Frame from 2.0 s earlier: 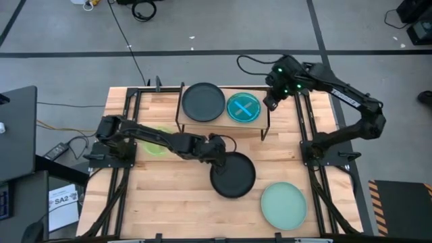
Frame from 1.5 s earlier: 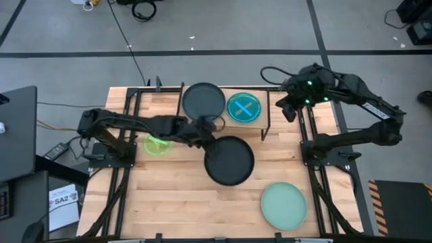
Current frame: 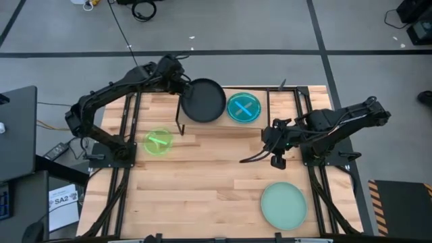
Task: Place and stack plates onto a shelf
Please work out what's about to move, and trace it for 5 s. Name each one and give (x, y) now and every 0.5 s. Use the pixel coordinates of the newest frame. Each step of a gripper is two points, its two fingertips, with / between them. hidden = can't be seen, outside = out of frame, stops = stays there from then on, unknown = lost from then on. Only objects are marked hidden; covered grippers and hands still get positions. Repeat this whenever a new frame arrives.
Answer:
robot's right gripper: (264, 151)/(264, 150) (264, 153)/(264, 151) (264, 153)/(264, 151) (264, 153)/(264, 151) (265, 157)/(265, 154) (268, 165)/(268, 159) (278, 175)/(278, 168) (289, 172)/(290, 165) (287, 186)/(287, 180) stops

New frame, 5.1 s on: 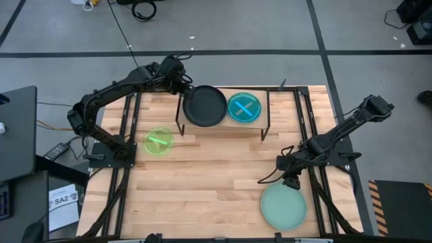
mint green plate: (283, 206) (283, 206) (279, 204) (264, 196) (244, 175) (234, 156) (229, 154) (223, 151) (220, 150) (219, 151) (218, 155)
robot's left gripper: (185, 89)/(190, 91) (185, 89)/(190, 91) (185, 89)/(190, 91) (178, 94)/(183, 97) (174, 115)/(179, 120) (190, 123)/(195, 128) (208, 137)/(213, 143) (205, 138)/(209, 143) (204, 138)/(206, 140) stops
robot's right gripper: (284, 185)/(284, 180) (285, 187)/(285, 182) (285, 186)/(285, 185) (271, 182)/(271, 182) (255, 165)/(255, 165) (248, 147)/(248, 147) (240, 143)/(241, 143) (235, 144)/(236, 144) (235, 145)/(235, 144) (234, 147)/(235, 147) (232, 150)/(234, 147)

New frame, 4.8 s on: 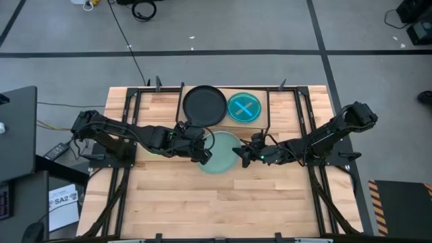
mint green plate: (219, 152) (216, 160) (212, 157) (209, 148) (207, 133) (205, 118) (203, 102) stops
robot's left gripper: (205, 139)/(206, 140) (204, 144)/(204, 145) (199, 150)/(200, 151) (199, 135)/(199, 136) (192, 90)/(193, 90) (182, 81)/(183, 81) (188, 90)/(189, 90) (189, 89)/(191, 89) (187, 85)/(192, 87) (187, 84)/(192, 88) (174, 89)/(179, 94)
robot's right gripper: (232, 148)/(234, 146) (231, 163)/(233, 158) (236, 174)/(236, 169) stops

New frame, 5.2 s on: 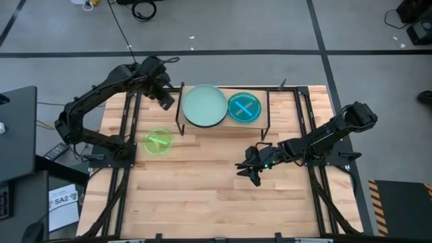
robot's left gripper: (166, 95)/(171, 100) (157, 108)/(161, 114) (152, 122)/(156, 127) (149, 122)/(153, 128) (146, 120)/(151, 125) (146, 122)/(151, 127) (145, 127)/(150, 132) (146, 131)/(150, 135) (148, 133)/(150, 135) (148, 133)/(149, 134) (148, 131)/(148, 131)

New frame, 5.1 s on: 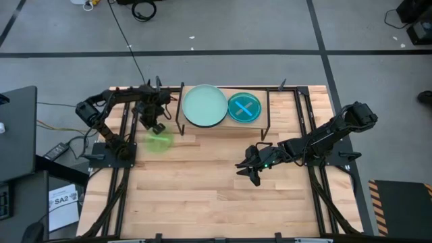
translucent lime green plate: (159, 138) (157, 130) (156, 122) (162, 126) (165, 129) (161, 137) (158, 155) (155, 174) (183, 180) (194, 174) (199, 162)
robot's left gripper: (148, 130)/(148, 130) (146, 121)/(147, 121) (142, 111)/(142, 111) (148, 116)/(149, 116) (152, 120)/(152, 120) (151, 125)/(151, 125) (142, 143)/(142, 143) (139, 162)/(139, 162) (168, 173)/(168, 173) (177, 168)/(177, 168) (181, 158)/(181, 158)
robot's right gripper: (237, 173)/(237, 168) (237, 173)/(237, 168) (237, 173)/(237, 168) (237, 173)/(237, 168) (236, 173)/(237, 168) (237, 173)/(237, 168) (236, 172)/(236, 166) (234, 171)/(234, 166) (229, 159)/(230, 154) (226, 151)/(227, 148) (226, 150)/(227, 148)

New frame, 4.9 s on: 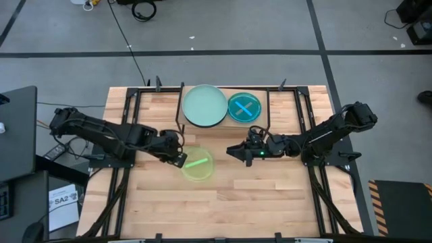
translucent lime green plate: (198, 165) (202, 155) (210, 149) (213, 150) (214, 150) (214, 152) (213, 152) (215, 142) (227, 127) (239, 115) (245, 107)
robot's left gripper: (179, 160)/(179, 160) (184, 152)/(184, 152) (191, 148)/(191, 148) (195, 150)/(195, 150) (195, 150)/(196, 150) (194, 154)/(198, 156) (192, 155)/(196, 158) (181, 155)/(184, 159) (186, 159)/(188, 164) stops
robot's right gripper: (226, 152)/(227, 149) (226, 148)/(227, 145) (226, 147)/(228, 143) (227, 147)/(228, 144) (227, 146)/(227, 145) (227, 146)/(227, 145) (227, 146)/(227, 146) (228, 137)/(228, 137) (240, 121)/(240, 121) (259, 108)/(260, 108) (262, 104)/(262, 104)

